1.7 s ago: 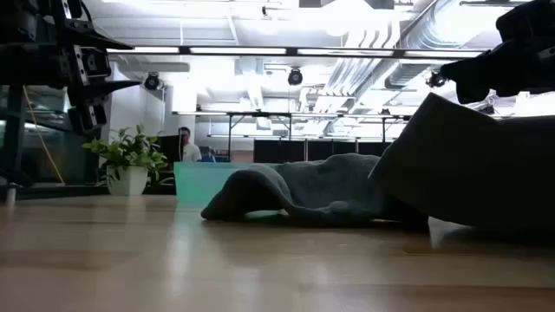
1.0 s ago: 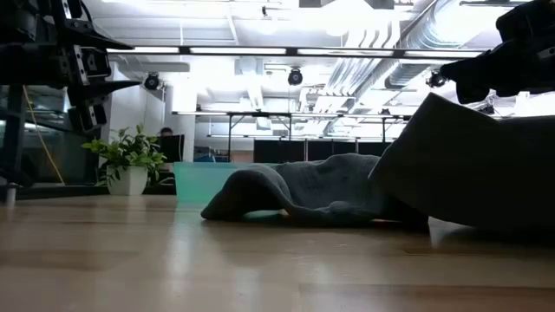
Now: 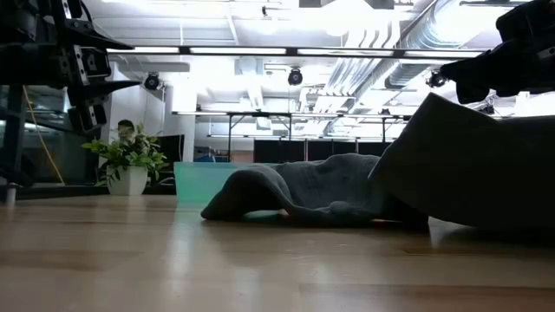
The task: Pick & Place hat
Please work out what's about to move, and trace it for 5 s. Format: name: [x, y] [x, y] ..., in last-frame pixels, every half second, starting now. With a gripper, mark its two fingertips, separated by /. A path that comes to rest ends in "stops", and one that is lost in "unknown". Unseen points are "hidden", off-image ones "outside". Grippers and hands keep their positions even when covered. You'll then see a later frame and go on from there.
robot's left gripper: [136, 84]/[132, 56] [136, 84]/[132, 56] [138, 85]/[134, 56] [142, 82]/[139, 55] [130, 81]/[134, 57] [136, 85]/[149, 64] [105, 94]/[134, 83] [53, 118]/[99, 120] outside/[49, 119] outside outside

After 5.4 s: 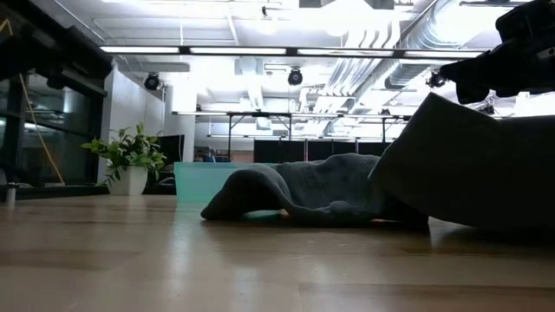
tan fabric piece: hidden hidden hidden hidden hidden [7, 143] [42, 129] [91, 115] [133, 108] [182, 75] [223, 51]
robot's left gripper: outside outside outside outside outside outside [57, 95]/[57, 95] [132, 48]/[132, 48] [153, 3]/[153, 3] outside outside
robot's right gripper: [443, 70]/[443, 70] [443, 70]/[443, 70] [443, 70]/[443, 70] [443, 70]/[443, 70] [443, 70]/[443, 70] [443, 70]/[443, 70] [443, 70]/[443, 70] [443, 68]/[443, 68] [443, 59]/[443, 59] [455, 51]/[454, 52] [456, 5]/[430, 24]

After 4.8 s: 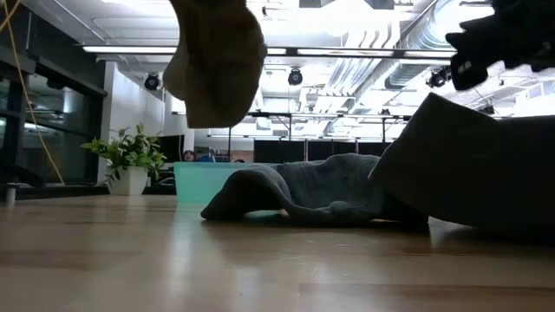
tan fabric piece: [216, 54] [233, 48] [238, 44] [240, 42] [244, 40] [245, 40] [245, 40] [234, 51] [258, 71] [324, 108] [330, 114]
robot's left gripper: outside outside outside outside outside outside outside outside outside [169, 29]/[198, 2] [155, 43]/[181, 19]
robot's right gripper: [461, 20]/[447, 31] [420, 1]/[396, 17] [338, 21]/[324, 22] [278, 18]/[273, 15] [256, 39]/[261, 31] [265, 55]/[268, 49] [267, 49]/[267, 49] [267, 49]/[267, 49] [281, 59]/[281, 59] [321, 84]/[321, 84] [330, 94]/[330, 94]

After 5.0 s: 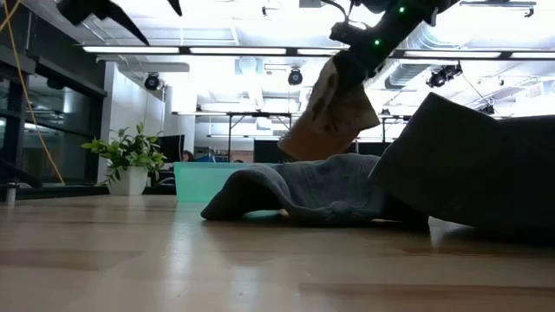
tan fabric piece: [330, 114] [330, 123] [328, 143] [327, 151] [328, 151] [327, 151] [327, 150] [329, 150] [335, 153] [340, 158] [343, 161]
robot's left gripper: [155, 43]/[181, 19] [156, 54]/[180, 34] [151, 63]/[177, 47] [150, 64]/[177, 48] [150, 63]/[177, 48] [150, 64]/[177, 48] [150, 63]/[177, 48] [148, 65]/[176, 50] stops
robot's right gripper: [330, 94]/[330, 94] [333, 105]/[333, 105] [330, 136]/[330, 136] [339, 130]/[339, 130] [329, 137]/[330, 137] [317, 144]/[328, 141] [316, 152]/[329, 150] [314, 133]/[327, 134] [337, 117]/[349, 118] [336, 112]/[346, 114] [368, 124]/[368, 124]

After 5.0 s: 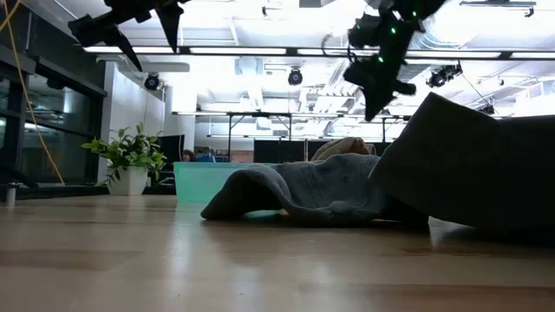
tan fabric piece: [343, 161] [343, 161] [331, 159] hidden hidden hidden hidden hidden hidden hidden hidden
robot's left gripper: [148, 68]/[176, 54] [149, 70]/[178, 55] [149, 72]/[178, 57] [148, 72]/[177, 59] [147, 73]/[177, 60] [158, 73]/[186, 58] [168, 74]/[195, 57] stops
robot's right gripper: [368, 124]/[368, 124] [379, 153]/[379, 153] [368, 162]/[368, 162] [356, 159]/[356, 159] [365, 145]/[365, 145] [412, 130]/[415, 131] [420, 150]/[433, 152] [428, 149]/[421, 152] [413, 149]/[392, 147] [422, 159]/[399, 157] [405, 164]/[385, 160]

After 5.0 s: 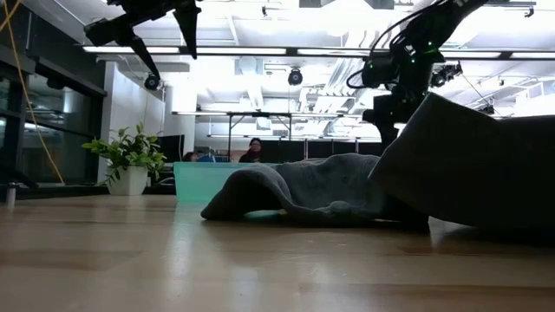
beige sock: hidden hidden hidden hidden hidden hidden [429, 135] [411, 111] [385, 109] [360, 106] [339, 105]
robot's left gripper: [166, 76]/[195, 60] [165, 77]/[195, 62] [165, 77]/[195, 62] [165, 77]/[195, 62] [166, 77]/[195, 62] [167, 77]/[197, 61] [168, 76]/[197, 61] [167, 75]/[196, 60] [153, 48]/[180, 31] [134, 54]/[159, 36] [148, 76]/[168, 51]
robot's right gripper: [405, 164]/[385, 160] [410, 184]/[390, 182] [409, 188]/[396, 187] [406, 188]/[405, 188] [424, 182]/[424, 182] [437, 154]/[437, 154] [415, 121]/[415, 121] [394, 97]/[394, 97] [365, 94]/[364, 94] [333, 92]/[333, 92] [316, 103]/[316, 103]

